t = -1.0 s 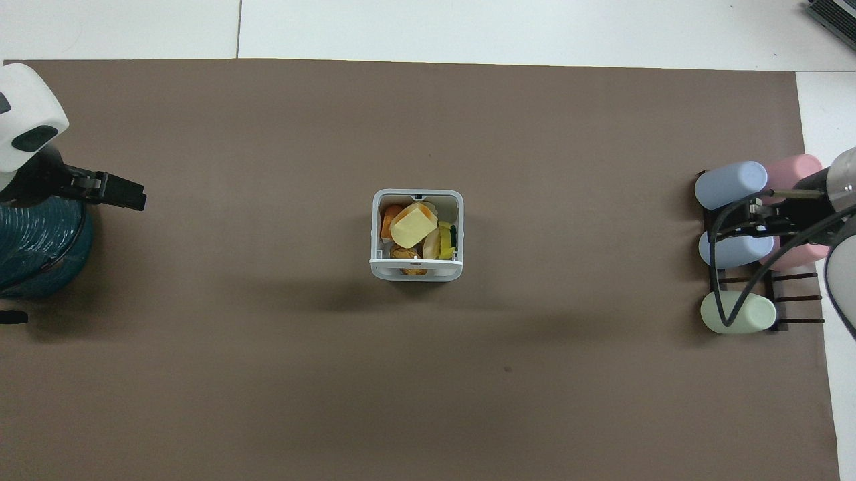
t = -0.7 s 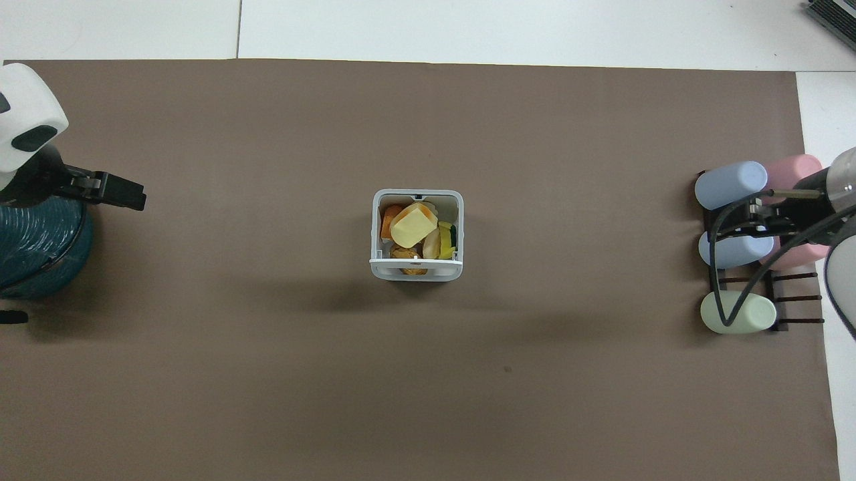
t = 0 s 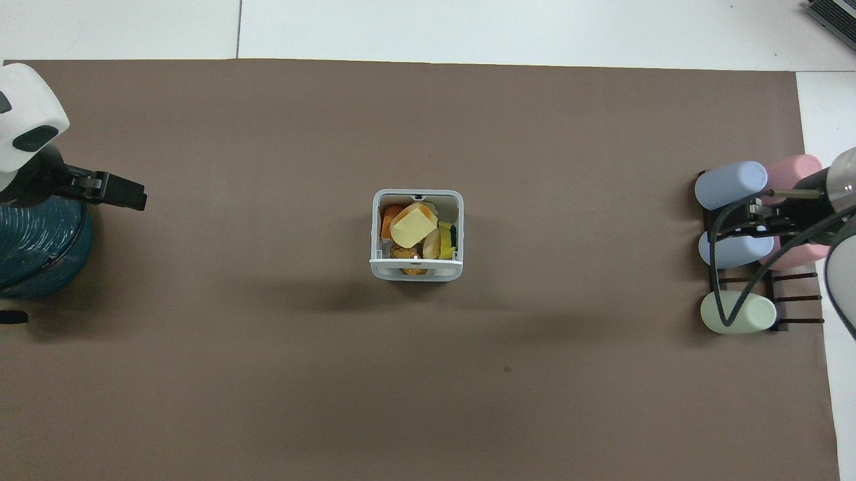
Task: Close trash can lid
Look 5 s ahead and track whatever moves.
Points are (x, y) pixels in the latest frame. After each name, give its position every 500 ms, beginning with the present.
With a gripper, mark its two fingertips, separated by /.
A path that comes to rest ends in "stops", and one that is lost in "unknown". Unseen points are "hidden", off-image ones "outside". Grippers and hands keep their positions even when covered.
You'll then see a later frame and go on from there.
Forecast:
white trash can lid: (417, 265) (417, 265) (417, 265) (417, 265) (417, 261) (417, 244) (417, 236) stops
robot's left gripper: (160, 201)/(106, 197) (249, 252)/(231, 252) (330, 289)/(320, 289) (392, 292)/(387, 292) (412, 268)/(409, 268) (415, 232)/(413, 232) (420, 220)/(418, 221) (424, 211)/(422, 212) (425, 207)/(424, 208) (407, 195)/(406, 195) (354, 179)/(353, 180)

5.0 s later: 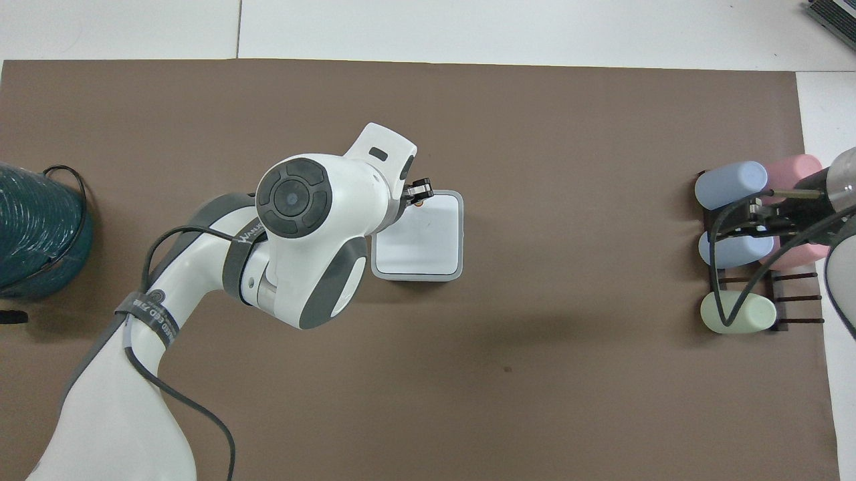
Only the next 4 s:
robot's left gripper: (349, 178)/(347, 179) (270, 177)/(265, 177) (169, 171)/(146, 169) (135, 172)/(77, 162) (134, 171)/(70, 159) stops

